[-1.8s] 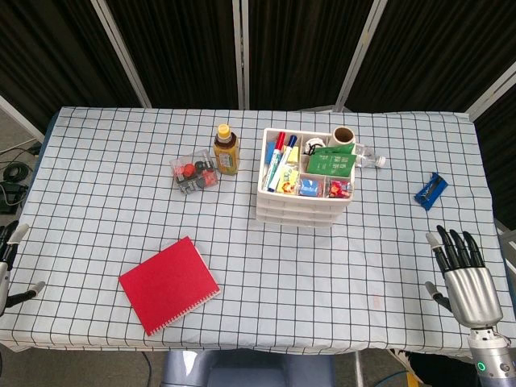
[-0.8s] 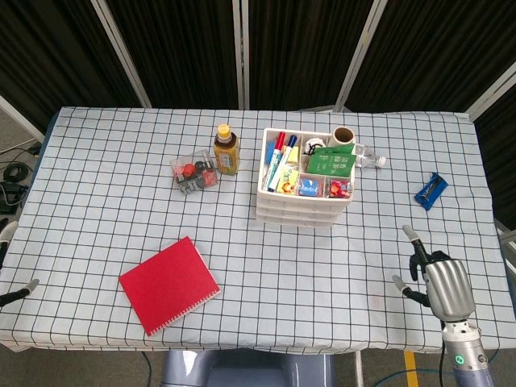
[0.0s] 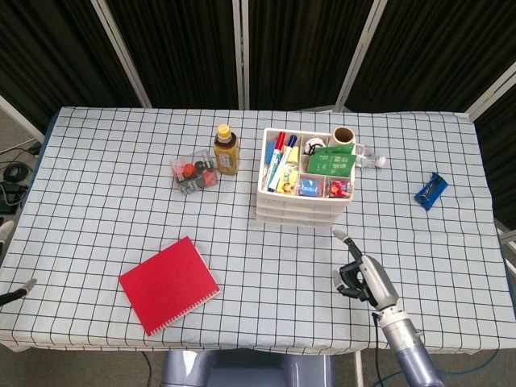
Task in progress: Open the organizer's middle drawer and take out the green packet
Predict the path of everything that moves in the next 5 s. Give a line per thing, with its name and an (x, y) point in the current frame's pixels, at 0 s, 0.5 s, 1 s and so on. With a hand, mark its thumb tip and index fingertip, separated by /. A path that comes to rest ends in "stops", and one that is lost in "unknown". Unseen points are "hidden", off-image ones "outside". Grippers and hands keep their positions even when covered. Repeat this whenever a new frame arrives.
white desktop organizer: (305, 177) (305, 177) (305, 177) (305, 177) (305, 177) (304, 177) (298, 180) (294, 186) (291, 190) stops
clear plastic drawer: (301, 193) (301, 193) (301, 193) (301, 193) (301, 193) (300, 193) (293, 196) (290, 202) (287, 206) stops
left robot hand: (35, 281)/(12, 222) (33, 280)/(9, 222) (29, 279)/(2, 221) stops
right robot hand: (335, 273)/(335, 231) (314, 264)/(315, 225) (299, 258)/(302, 216) (291, 250)/(294, 211) (285, 245)/(290, 207) (282, 241)/(287, 207) (280, 241)/(281, 210) (277, 252)/(280, 222) (276, 261)/(279, 229) (279, 259)/(279, 224) (277, 258)/(278, 223)

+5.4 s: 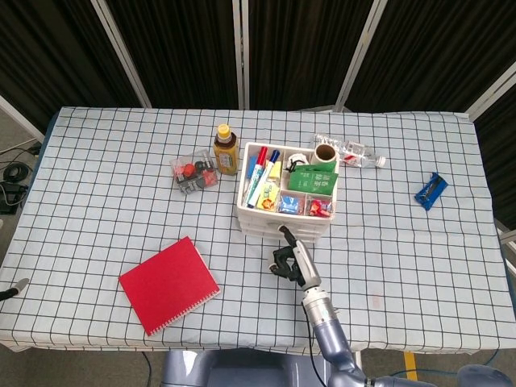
white desktop organizer: (287, 192) (288, 192) (289, 193) (289, 193) (289, 193) (289, 193) (288, 193) (287, 194) (289, 198) stops
clear plastic drawer: (285, 208) (284, 216) (284, 223) (284, 223) (284, 223) (284, 223) (284, 225) (284, 233) (286, 238) (289, 245) (290, 254)
small green packet: hidden hidden (289, 223) (289, 223) (289, 223) (289, 223) (289, 226) (289, 234) (291, 240) (294, 245) (295, 253)
right robot hand: (272, 257)/(276, 227) (273, 268)/(269, 239) (278, 284)/(269, 258) (287, 283)/(278, 253) (304, 274)/(294, 233) (306, 263)/(298, 230) (303, 262)/(296, 239) (304, 266)/(300, 249) (310, 272)/(304, 254) (316, 276)/(311, 260) (321, 279)/(314, 265)

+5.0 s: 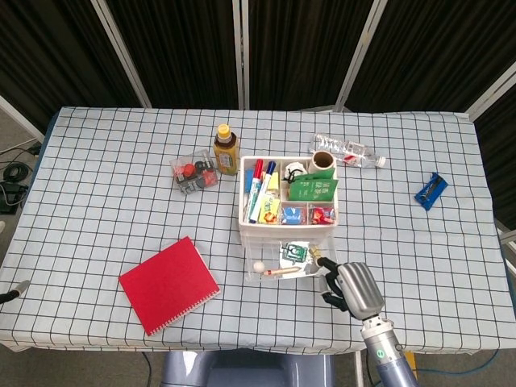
right robot hand: (321, 279)/(314, 265) (326, 275)/(320, 266) (326, 278)/(319, 268) (327, 282)/(320, 272) (326, 285)/(319, 273) (327, 288)/(320, 257) (333, 276)/(328, 251) (316, 275)/(311, 254) (304, 272)/(302, 249) (310, 272)/(307, 247) (313, 272)/(309, 247)

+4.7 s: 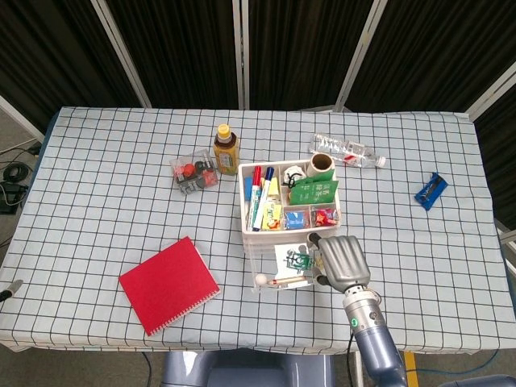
small green packet: (299, 260) (299, 260) (299, 260) (298, 261) (298, 260) (295, 260) (296, 258) (306, 250) (321, 236) (356, 215) (395, 212)
right robot hand: (315, 271)/(310, 247) (312, 273)/(307, 248) (307, 273)/(303, 248) (303, 273)/(299, 249) (302, 272)/(299, 249) (300, 271)/(296, 249) (300, 270)/(298, 248) (312, 262)/(309, 241) (326, 248)/(325, 226) (360, 228)/(363, 205) (397, 226)/(402, 202)

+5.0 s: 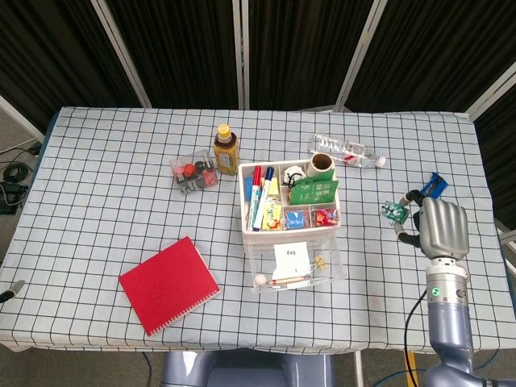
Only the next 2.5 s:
small green packet: (395, 212) (413, 233) (421, 250) (418, 259) (422, 268) (415, 262)
right robot hand: (397, 226)/(402, 202) (416, 244)/(420, 224) (423, 261)/(428, 242) (420, 271)/(424, 252) (420, 275)/(427, 242) (422, 269)/(431, 232)

